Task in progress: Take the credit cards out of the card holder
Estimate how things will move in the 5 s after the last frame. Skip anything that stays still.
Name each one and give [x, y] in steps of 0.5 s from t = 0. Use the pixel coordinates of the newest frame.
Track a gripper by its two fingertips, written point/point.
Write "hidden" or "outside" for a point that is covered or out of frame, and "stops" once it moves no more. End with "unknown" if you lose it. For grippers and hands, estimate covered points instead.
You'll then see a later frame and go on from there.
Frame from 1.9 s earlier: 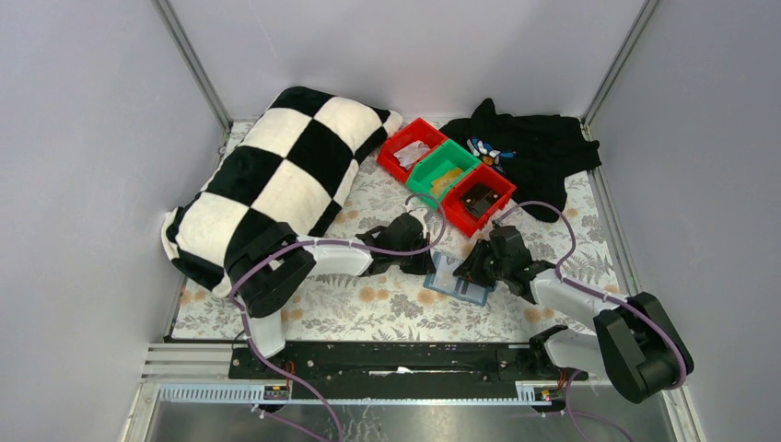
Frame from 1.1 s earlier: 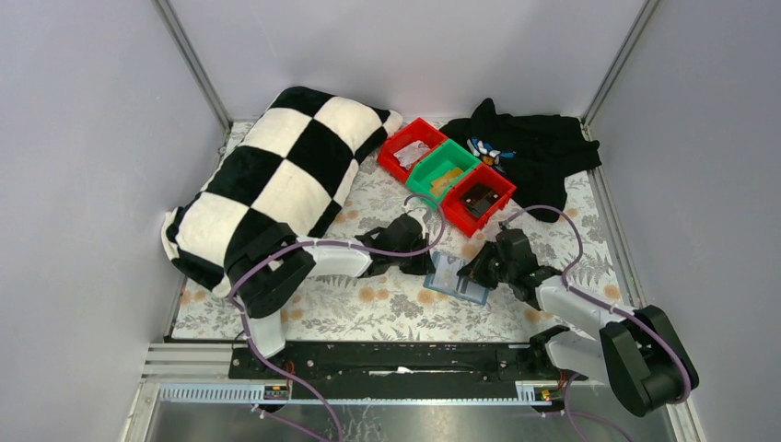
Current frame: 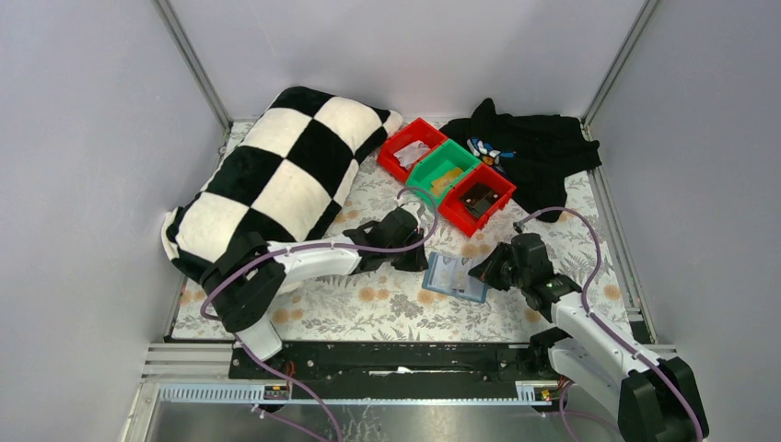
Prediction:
silver credit card: [463, 275] [463, 275] [460, 274] [461, 269] [451, 264] [440, 260] [437, 241] [424, 179] [408, 142] stops
robot's left gripper: [425, 266]/[429, 267] [442, 278]/[450, 278] [448, 280]/[454, 280] [447, 280]/[453, 280] [432, 255]/[440, 254] [435, 259]/[439, 257] [436, 255]/[436, 255] [409, 172]/[409, 172] [399, 149]/[399, 149] [402, 152]/[402, 152] [406, 151]/[406, 151]
robot's right gripper: [470, 271]/[470, 271] [469, 274]/[469, 274] [462, 272]/[463, 273] [462, 275]/[462, 275] [457, 262]/[457, 262] [441, 256]/[441, 256] [439, 254]/[443, 257] [448, 236]/[470, 243] [453, 241]/[479, 250] stops

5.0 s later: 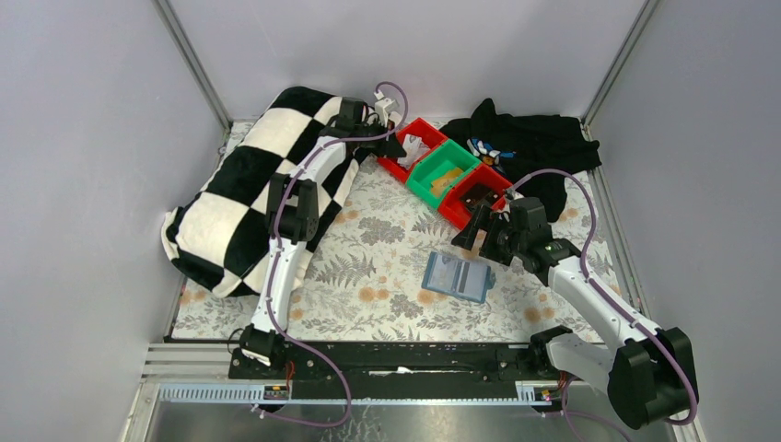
robot's left gripper: [406, 152]/[406, 152] [404, 151]/[410, 154] [402, 137]/[413, 143] [429, 213]/[443, 218] [424, 257]/[435, 258] [420, 265]/[431, 266] [423, 264]/[434, 265] [424, 264]/[434, 265] [424, 264]/[434, 265] [410, 259]/[423, 260] [425, 258]/[434, 259]
robot's right gripper: [452, 241]/[479, 250] [452, 240]/[479, 250] [456, 240]/[483, 250] [459, 260]/[483, 271] [462, 269]/[484, 280] [463, 264]/[484, 274] [459, 267]/[480, 277] [456, 264]/[475, 274] [450, 260]/[467, 268] [449, 258]/[465, 266] [456, 252]/[471, 260]

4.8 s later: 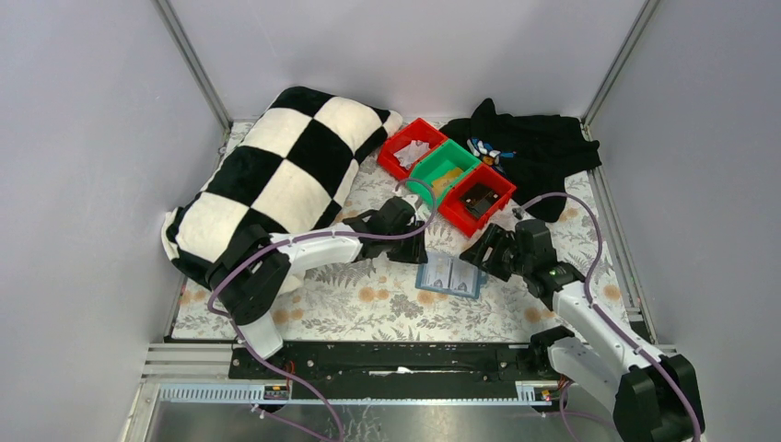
silver credit card: [436, 272] [436, 272] [436, 272] [436, 272] [436, 272] [439, 273] [447, 274] [456, 273] [459, 270] [455, 265] [449, 262]
robot's left gripper: [416, 259]/[428, 260] [432, 263]/[437, 263] [432, 266]/[435, 266] [431, 265]/[435, 265] [432, 265]/[435, 265] [433, 264]/[436, 264] [432, 264]/[436, 264] [426, 261]/[432, 261] [422, 263]/[432, 264] [411, 244]/[421, 244] [420, 256]/[428, 254]
robot's right gripper: [460, 255]/[478, 264] [448, 256]/[459, 262] [444, 262]/[453, 268] [444, 266]/[453, 272] [443, 266]/[450, 271] [449, 272]/[449, 272] [457, 272]/[457, 272] [468, 270]/[468, 270] [467, 268]/[467, 268] [461, 261]/[461, 261] [456, 257]/[456, 257]

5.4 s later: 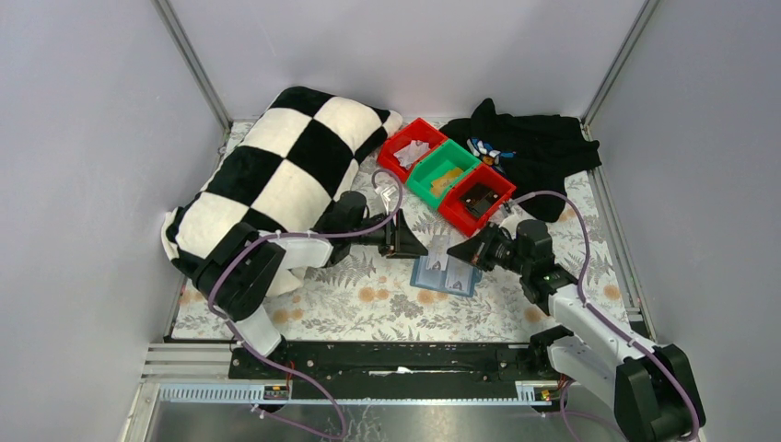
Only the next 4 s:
silver credit card: [439, 256] [432, 255] [426, 232] [414, 138] [414, 148] stops
robot's left gripper: [422, 255]/[429, 252] [429, 251]/[432, 249] [427, 232]/[427, 232] [409, 142]/[409, 142] [406, 149]/[406, 149] [406, 148]/[410, 150] [398, 128]/[410, 133] [342, 164]/[365, 163] [297, 231]/[326, 226]
robot's right gripper: [447, 250]/[447, 250] [442, 248]/[442, 248] [438, 248]/[451, 257] [449, 245]/[470, 256] [448, 248]/[471, 259] [448, 246]/[472, 258] [454, 242]/[481, 252] [484, 196]/[520, 204] [494, 207]/[530, 217]

